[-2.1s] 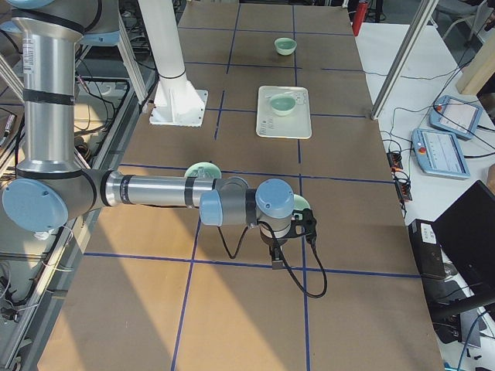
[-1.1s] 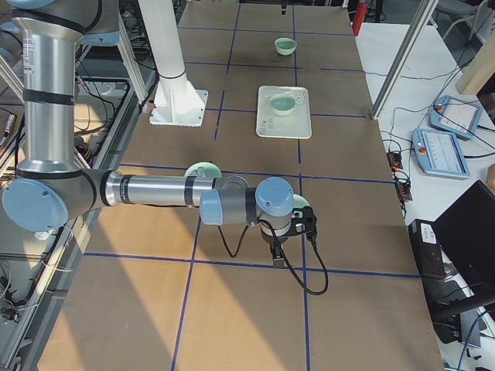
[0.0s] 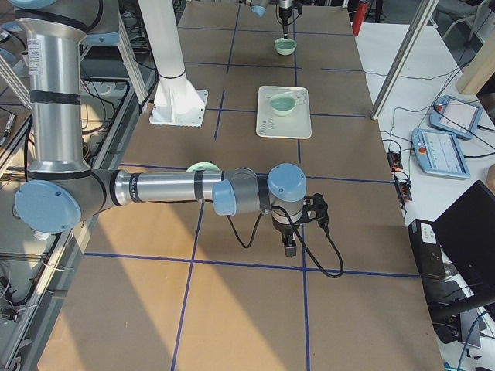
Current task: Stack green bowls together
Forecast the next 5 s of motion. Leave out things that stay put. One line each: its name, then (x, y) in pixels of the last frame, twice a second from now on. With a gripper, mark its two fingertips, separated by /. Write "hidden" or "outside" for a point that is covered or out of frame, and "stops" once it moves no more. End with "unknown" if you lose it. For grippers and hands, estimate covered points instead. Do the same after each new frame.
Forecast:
light green bowl: (285, 46) (285, 46) (284, 46) (289, 41) (296, 35) (302, 39) (307, 43) (303, 52) (295, 67) (287, 83) (286, 90)
robot's left gripper: (284, 34)/(284, 40) (283, 38)/(283, 45) (282, 44)/(282, 46) (284, 41)/(284, 42) (293, 32)/(293, 32) (301, 31)/(301, 31) (300, 40)/(300, 40) (296, 48)/(296, 49) (288, 63)/(288, 63) (279, 80)/(280, 81) (275, 90)/(275, 90)
robot's right gripper: (284, 223)/(289, 250) (285, 223)/(288, 250) (286, 222)/(289, 249) (291, 214)/(294, 240) (302, 203)/(305, 228) (300, 210)/(302, 233) (291, 215)/(294, 236) (291, 223)/(292, 231) (297, 215)/(297, 216) (308, 196)/(308, 197) (314, 185)/(314, 186)

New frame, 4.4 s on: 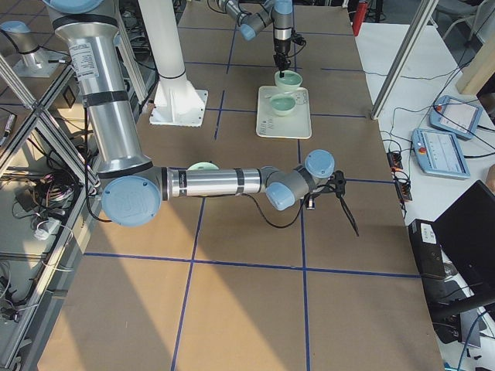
light green bowl: (288, 81) (286, 88) (284, 95) (283, 102) stops
light green bowl: hidden hidden hidden hidden hidden hidden hidden hidden (285, 90) (284, 95) (283, 101)
robot's left gripper: (281, 76)/(281, 77) (275, 89)/(275, 89) (276, 91)/(276, 91) (277, 91)/(278, 92) (278, 85)/(285, 90) (287, 68)/(293, 74) (296, 46)/(301, 53) (300, 37)/(303, 44) (303, 27)/(305, 35) (305, 21)/(306, 29) (305, 20)/(306, 28)
robot's right gripper: (306, 200)/(306, 201) (313, 186)/(313, 187) (314, 183)/(314, 184) (314, 183)/(314, 184) (316, 180)/(315, 181) (315, 155)/(315, 156) (307, 130)/(307, 131) (296, 111)/(296, 111) (286, 102)/(286, 103) (286, 100)/(286, 101) (285, 101)/(285, 106)

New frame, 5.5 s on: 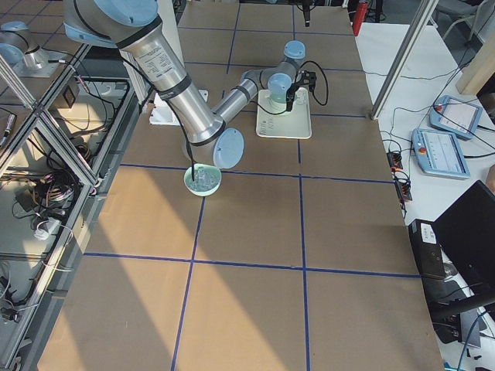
robot's left gripper: (305, 19)/(306, 27) (304, 10)/(304, 18) outside/(295, 7) outside/(289, 3) outside/(287, 2) outside/(283, 3) outside/(279, 1) stops
robot's right gripper: (289, 97)/(289, 111) (299, 108)/(300, 126) (300, 150)/(306, 170) (294, 203)/(303, 226) (288, 240)/(296, 266) (283, 244)/(289, 271) (285, 238)/(288, 266) (288, 235)/(291, 263) stops

